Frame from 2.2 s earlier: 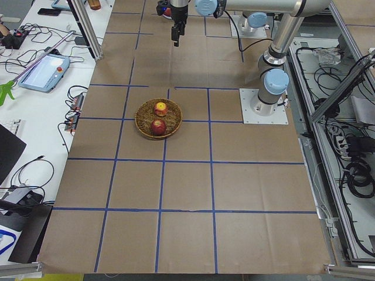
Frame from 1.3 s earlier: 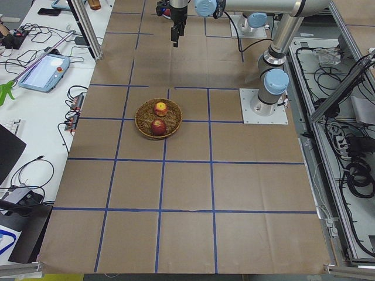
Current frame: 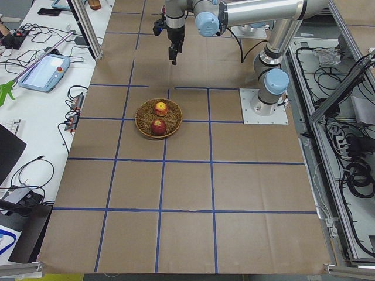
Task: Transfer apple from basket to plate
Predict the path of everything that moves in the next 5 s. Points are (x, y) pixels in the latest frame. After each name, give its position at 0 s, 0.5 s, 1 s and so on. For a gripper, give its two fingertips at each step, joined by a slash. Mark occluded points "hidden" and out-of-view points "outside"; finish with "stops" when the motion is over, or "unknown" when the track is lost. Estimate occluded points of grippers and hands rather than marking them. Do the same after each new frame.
yellow-red apple: (161, 109) (161, 109) (161, 109) (161, 109) (161, 109) (162, 96) (165, 76) (167, 56) stops
robot's left gripper: (174, 69)/(179, 57) (162, 94)/(168, 82) (157, 110)/(164, 97) (158, 116)/(164, 104) (159, 116)/(164, 106) (158, 103)/(161, 96) (160, 68)/(162, 63) (166, 57)/(167, 52) (166, 58)/(168, 53) (166, 59)/(167, 53) (165, 53)/(167, 43)

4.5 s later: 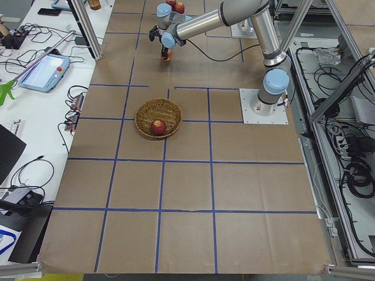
yellow-red apple: (166, 55) (166, 55) (166, 55) (166, 55) (166, 55) (166, 55) (166, 55) (166, 55) (165, 49) (164, 36) (163, 29)
robot's left gripper: (166, 59)/(167, 53) (165, 54)/(167, 44) (167, 36)/(170, 26) (176, 33)/(181, 22) (179, 38)/(183, 27) (179, 40)/(183, 29) (178, 41)/(182, 29) (176, 41)/(180, 30) stops
robot's right gripper: outside outside outside outside (173, 16)/(174, 7) (169, 39)/(170, 30) (167, 53)/(168, 44) (167, 58)/(167, 50) (167, 58)/(167, 53) (164, 44)/(165, 39) (166, 14)/(166, 9)

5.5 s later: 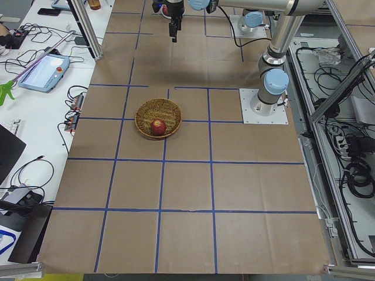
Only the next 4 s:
robot's right gripper: outside outside (174, 1)/outside (173, 1)/outside outside outside outside stops

